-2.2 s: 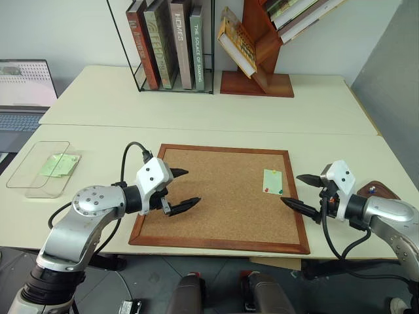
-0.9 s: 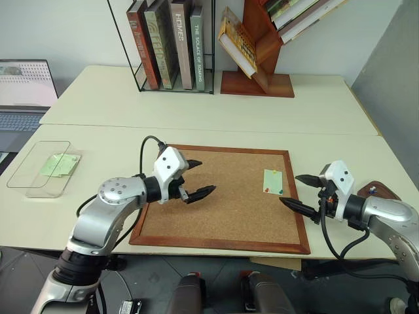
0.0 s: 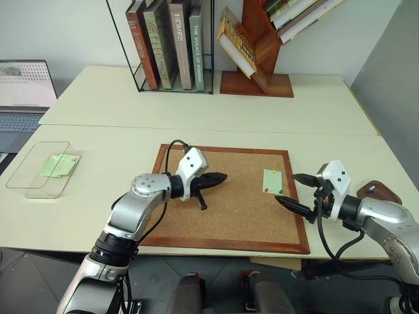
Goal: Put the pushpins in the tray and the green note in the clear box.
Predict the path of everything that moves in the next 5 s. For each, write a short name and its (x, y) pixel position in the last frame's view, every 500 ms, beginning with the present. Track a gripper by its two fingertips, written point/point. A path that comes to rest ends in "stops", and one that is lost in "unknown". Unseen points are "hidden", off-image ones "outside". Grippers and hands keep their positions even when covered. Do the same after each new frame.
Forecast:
left gripper: (227, 175)/(227, 177) (231, 184)/(231, 186) (230, 187)/(230, 189) stops
right gripper: (291, 176)/(274, 196) (285, 169)/(268, 188) (281, 163)/(263, 178) (277, 165)/(265, 173) (271, 169)/(270, 171) (301, 172)/(300, 174) (339, 176)/(338, 178) (364, 181)/(361, 184) (346, 178)/(336, 186) (328, 175)/(311, 188) (308, 177)/(289, 192)

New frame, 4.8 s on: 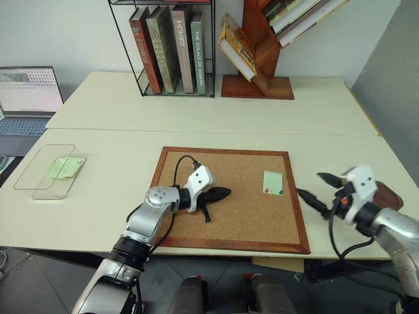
green pushpin: (281, 192) (281, 192) (281, 192) hidden hidden hidden hidden (381, 205) hidden hidden (381, 206)
right gripper: (317, 173)/(296, 189) (296, 183)/(280, 196) (282, 188)/(274, 195) (280, 186)/(279, 188) (292, 178)/(290, 180) (343, 177)/(341, 179) (383, 193)/(380, 196) (385, 194)/(374, 193) (367, 183)/(351, 178) (320, 183)/(306, 185) (273, 183)/(261, 192)

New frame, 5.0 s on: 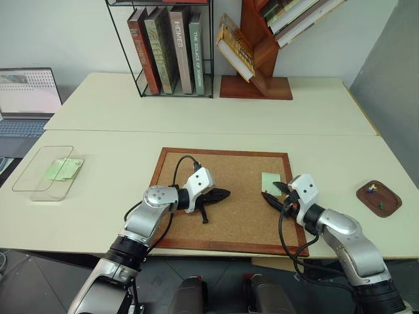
green note: (272, 184) (272, 184) (269, 175) (267, 170) (262, 174) (255, 175) (250, 176) (247, 175) (248, 174) (248, 173) (250, 178)
left gripper: (230, 192)/(230, 194) (230, 192)/(230, 194) (230, 192)/(230, 194) (224, 175)/(227, 182) (231, 162)/(237, 182) (241, 157)/(244, 181) (250, 163)/(250, 181) (248, 173)/(248, 177) (248, 174)/(248, 176) (247, 175)/(248, 176) (249, 179)/(250, 180)
right gripper: (273, 183)/(261, 192) (264, 190)/(263, 192) (262, 177)/(261, 179) (260, 170)/(259, 172) (256, 173)/(254, 175) (250, 176)/(249, 179) (247, 176)/(245, 178) (248, 173)/(247, 175) (254, 162)/(253, 165) (265, 149)/(264, 152) (341, 167)/(340, 169)

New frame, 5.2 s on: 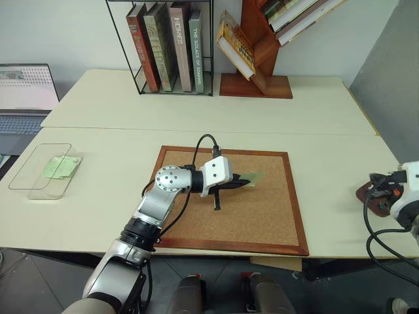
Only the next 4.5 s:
green note: (251, 179) (252, 181) (252, 181) (238, 169) (215, 148) (94, 135) (34, 144) (44, 166) (51, 170) (48, 172)
left gripper: (250, 181)/(251, 182) (251, 182)/(252, 183) (251, 182)/(251, 184) (237, 171)/(238, 173) (215, 153)/(216, 155) (96, 142)/(98, 144) (37, 153)/(40, 154) (23, 160)/(41, 160) (23, 139)/(54, 136) (130, 126)/(154, 141)
right gripper: (371, 174)/(370, 176) (381, 190)/(377, 193) (382, 196)/(375, 200) (355, 178)/(339, 188) (305, 147)/(285, 167) (238, 150)/(226, 177) (214, 153)/(204, 182) (209, 155)/(200, 184) (211, 151)/(200, 179) (246, 149)/(231, 173)

